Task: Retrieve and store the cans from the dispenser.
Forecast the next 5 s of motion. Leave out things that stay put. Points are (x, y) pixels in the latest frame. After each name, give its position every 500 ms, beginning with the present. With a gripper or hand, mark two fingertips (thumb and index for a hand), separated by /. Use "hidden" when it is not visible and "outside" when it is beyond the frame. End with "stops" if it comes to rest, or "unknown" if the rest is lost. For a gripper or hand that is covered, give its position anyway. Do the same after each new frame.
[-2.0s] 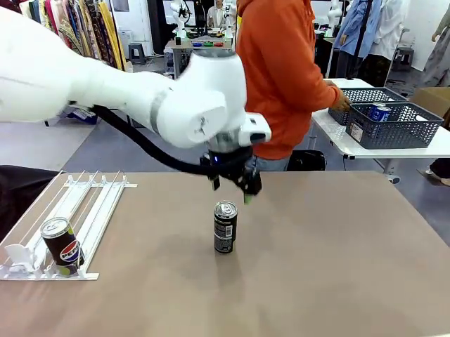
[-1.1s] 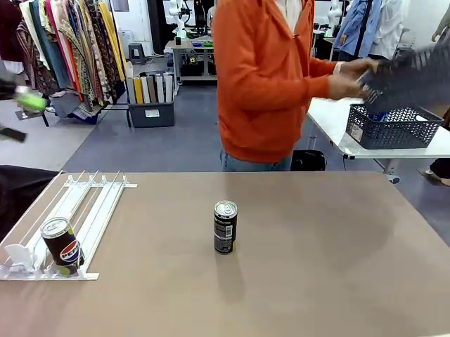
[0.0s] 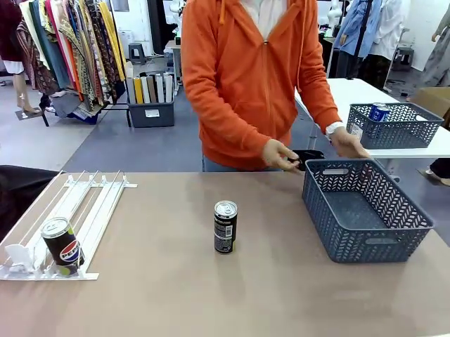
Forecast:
black soda can: (225, 227) (225, 227) (225, 227) (225, 227) (252, 218) (298, 204) (344, 190) (353, 187) stops
black soda can: (63, 246) (63, 246) (63, 246) (63, 246) (63, 246) (63, 246) (63, 246) (63, 247) (62, 245) (59, 241) (44, 195)
human hand on the left: (298, 157)/(297, 165) (227, 173)/(222, 180) (224, 176)/(219, 184) (236, 177)/(226, 186) (265, 177)/(260, 183) (306, 177)/(313, 179) (346, 176)/(366, 175) (311, 169)/(320, 170) (240, 166)/(235, 172) (224, 176)/(219, 183) (228, 176)/(223, 183)
human hand on the right: (355, 155)/(368, 157) (308, 167)/(314, 172) (307, 172)/(311, 178) (303, 171)/(308, 176) (299, 170)/(304, 175) (297, 170)/(303, 175) (296, 170)/(301, 174) (300, 169)/(305, 174) (304, 171)/(309, 177) stops
robot's left gripper: outside (4, 123)/(0, 154) (55, 162)/(14, 168) (49, 175)/(4, 173) (61, 189)/(19, 188) (67, 228)/(26, 228) (81, 234)/(43, 238) (82, 234)/(45, 238) (76, 238)/(50, 240) (72, 234)/(46, 235) (58, 187)/(30, 185)

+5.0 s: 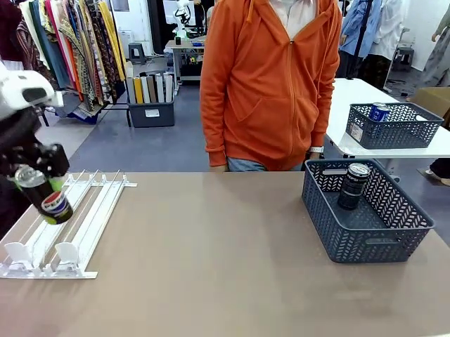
black soda can: (44, 195) (32, 185) (84, 181) (132, 182) (167, 198) (202, 215) (223, 225) (223, 226) (222, 226) (222, 226) (266, 203)
human hand on the left: (228, 176)/(223, 183) (226, 176)/(221, 183) (221, 173)/(216, 179) (214, 171)/(210, 177) (207, 173)/(203, 179) (200, 175)/(197, 182) (200, 173)/(197, 181) (208, 166)/(208, 174) (217, 158)/(219, 167) (233, 190)/(236, 200) (261, 187)/(274, 185)
human hand on the right: (307, 171)/(312, 176) (309, 172)/(313, 178) (302, 171)/(307, 178) (295, 171)/(302, 178) (288, 172)/(295, 179) (281, 173)/(288, 179) (276, 174)/(283, 180) (274, 174)/(281, 180) (272, 174)/(279, 180) (278, 171)/(285, 176) (290, 170)/(297, 172)
robot's left gripper: (58, 187)/(30, 185) (43, 173)/(15, 176) (51, 175)/(22, 177) (180, 174)/(158, 172) (238, 208)/(219, 200) (235, 224)/(217, 214) (237, 224)/(215, 211) (235, 198)/(207, 185) (165, 173)/(135, 176) (65, 178)/(58, 199) (38, 180)/(40, 203)

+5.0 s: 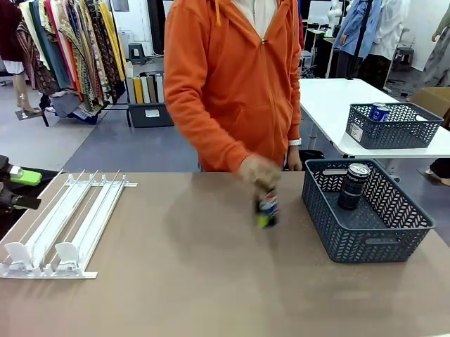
black soda can: (353, 187) (353, 187) (353, 187) (353, 187) (353, 187) (353, 187) (353, 187) (328, 170) (355, 117) (361, 105) (357, 105)
black soda can: (266, 203) (328, 183) (330, 186) (330, 186) (330, 186) (330, 186) (330, 186) (309, 170) (343, 118) (351, 105) (350, 105)
dark gray plastic basket: (364, 209) (364, 209) (364, 209) (364, 209) (364, 209) (364, 209) (364, 209) (343, 189) (380, 127) (385, 110) (377, 108)
human hand on the left: (261, 187)/(274, 185) (333, 164)/(342, 166) (288, 148)/(287, 154) (224, 171)/(219, 177) (224, 174)/(219, 181) (300, 161)/(300, 182) (313, 171)/(312, 204) (294, 154)/(299, 182) (352, 108)/(363, 120) outside outside
human hand on the right: (290, 170)/(297, 172) (297, 168)/(302, 172) (302, 170)/(307, 175) (303, 170)/(307, 176) (304, 168)/(309, 174) (364, 156)/(377, 161) (368, 173)/(384, 175) (338, 150)/(353, 155) (347, 99)/(358, 97) outside outside

